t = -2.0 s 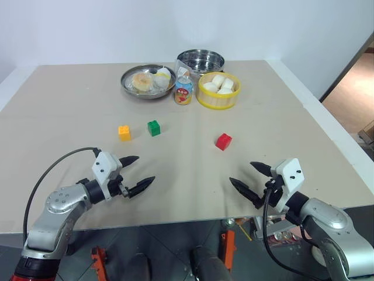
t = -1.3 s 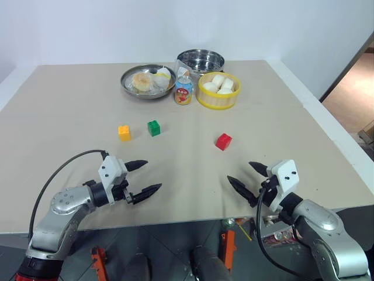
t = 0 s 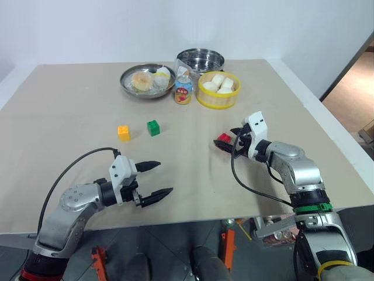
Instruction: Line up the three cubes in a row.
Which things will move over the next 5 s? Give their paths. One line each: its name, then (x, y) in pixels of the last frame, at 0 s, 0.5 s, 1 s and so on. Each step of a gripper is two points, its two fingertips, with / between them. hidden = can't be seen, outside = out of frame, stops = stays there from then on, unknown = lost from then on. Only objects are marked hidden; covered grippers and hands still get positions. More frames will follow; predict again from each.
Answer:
red toy block: (224, 142) (219, 141) (198, 143) (191, 158) (193, 162) (194, 165) stops
left gripper: (161, 163)/(174, 188) (160, 163)/(174, 188) (154, 166)/(169, 188) (147, 167)/(163, 187) (148, 164)/(165, 185) (140, 157)/(158, 175) (130, 138)/(150, 152) (141, 119)/(158, 134) (142, 110)/(156, 125) (145, 113)/(157, 127) (148, 119)/(157, 131)
right gripper: (230, 129)/(213, 140) (222, 134)/(211, 143) (200, 136)/(193, 148) (191, 149)/(188, 164) (189, 152)/(189, 169) (185, 141)/(184, 161) (182, 121)/(172, 141) (184, 117)/(169, 135) (186, 118)/(171, 136) (188, 117)/(173, 136) (191, 117)/(175, 135)

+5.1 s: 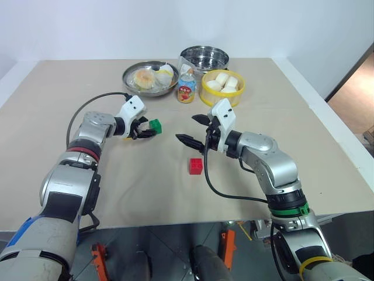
green toy block: (155, 127) (159, 124) (165, 146) (164, 158) (163, 162) (163, 165) stops
left gripper: (148, 120)/(157, 132) (154, 120)/(160, 127) (160, 140)/(163, 150) (158, 151)/(162, 162) (158, 155)/(161, 166) (158, 158)/(161, 169) (160, 156)/(162, 172) (143, 139)/(152, 156) (115, 124)/(135, 129) (109, 130)/(130, 129) (114, 128)/(134, 128)
right gripper: (191, 117)/(175, 135) (194, 116)/(178, 134) (197, 132)/(185, 154) (198, 142)/(188, 166) (199, 148)/(191, 173) (201, 152)/(194, 179) (200, 150)/(193, 176) (196, 147)/(190, 173) (196, 146)/(189, 173) (196, 146)/(190, 172) (197, 127)/(187, 151)

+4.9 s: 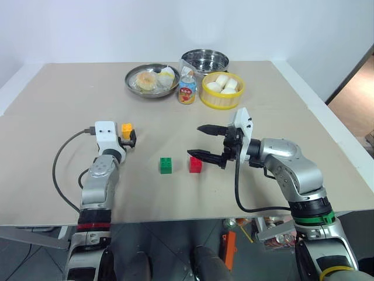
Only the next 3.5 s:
yellow toy block: (127, 131) (127, 131) (124, 129) (128, 153) (133, 170) stops
left gripper: (113, 129)/(133, 129) (117, 127)/(136, 126) (117, 126)/(131, 125) (126, 146)/(135, 156) (134, 162)/(138, 174) (138, 161)/(141, 176) (137, 157)/(140, 180) (123, 143)/(131, 165)
right gripper: (196, 128)/(186, 151) (198, 126)/(188, 149) (199, 126)/(188, 149) (201, 128)/(190, 151) (202, 128)/(192, 152) stops

